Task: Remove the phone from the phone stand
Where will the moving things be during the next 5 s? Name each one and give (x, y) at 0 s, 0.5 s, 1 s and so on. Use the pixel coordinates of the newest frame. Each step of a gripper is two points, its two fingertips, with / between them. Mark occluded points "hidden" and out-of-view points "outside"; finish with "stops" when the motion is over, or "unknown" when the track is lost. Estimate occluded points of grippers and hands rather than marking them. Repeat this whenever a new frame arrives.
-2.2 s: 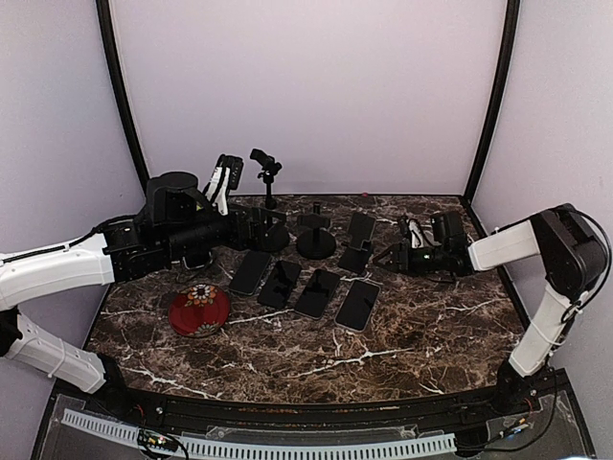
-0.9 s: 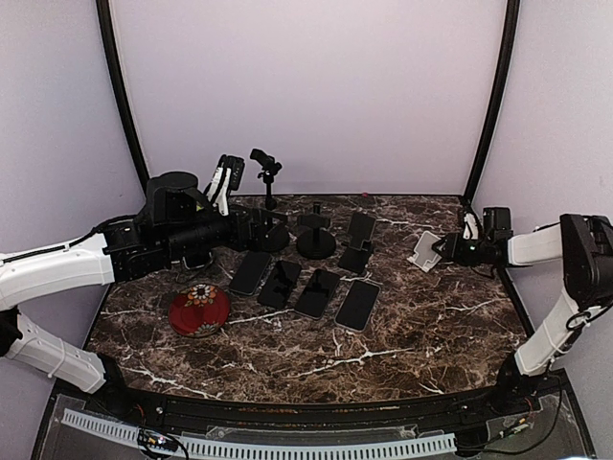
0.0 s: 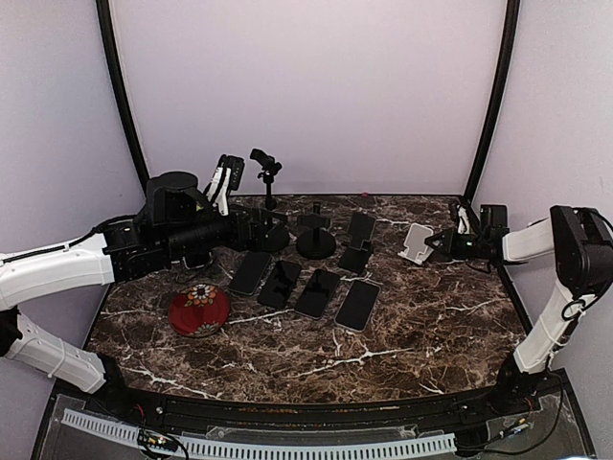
white folding phone stand: (417, 243) (397, 249) (392, 255) stops
robot's left gripper: (254, 212)/(286, 219) (251, 209)/(283, 215) (240, 208)/(275, 213) (199, 209)/(236, 204) (165, 223)/(200, 211) (171, 238)/(205, 227) (175, 245)/(208, 236) (179, 244)/(207, 237) (180, 241)/(204, 237) (178, 242)/(212, 238) (173, 241)/(206, 237)
robot's right gripper: (427, 241)/(428, 241) (410, 242)/(410, 242) (402, 251)/(402, 251) (400, 251)/(405, 252) (410, 225)/(428, 228) (425, 201)/(443, 204) (425, 209)/(443, 212) stops

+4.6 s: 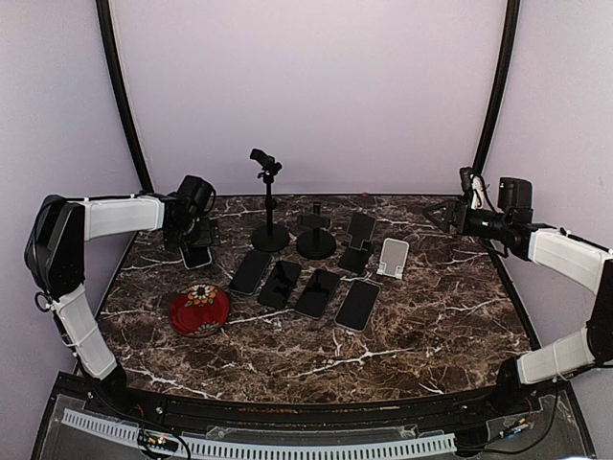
white-edged phone: (194, 245) (194, 245) (195, 245) (195, 243) (197, 232) (224, 224) (227, 242) (231, 251) (224, 256) (221, 256) (222, 261)
robot's left gripper: (178, 242)/(211, 238) (172, 243)/(206, 238) (179, 245)/(211, 241) (182, 245)/(209, 241) (179, 227)/(207, 224) (215, 231)/(241, 234) (216, 243)/(241, 249) (218, 250)/(243, 258) (210, 253)/(234, 264) stops

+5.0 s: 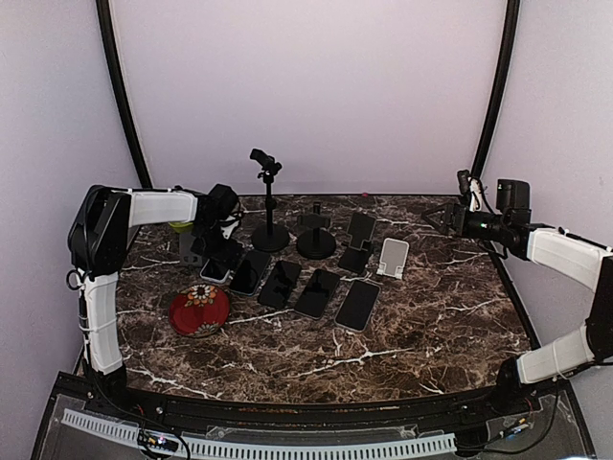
grey metal phone stand: (191, 248) (191, 248) (191, 248) (191, 248) (191, 249) (188, 242) (198, 223) (216, 215) (226, 217) (231, 217) (232, 217)
robot's left gripper: (208, 256)/(234, 267) (204, 240)/(233, 252) (172, 234)/(206, 235) (172, 249)/(205, 247) (178, 247)/(206, 244) (177, 244)/(200, 243) (183, 227)/(206, 227) (211, 199)/(233, 201) (219, 210)/(240, 214) (224, 212)/(244, 217) (220, 210)/(247, 215)

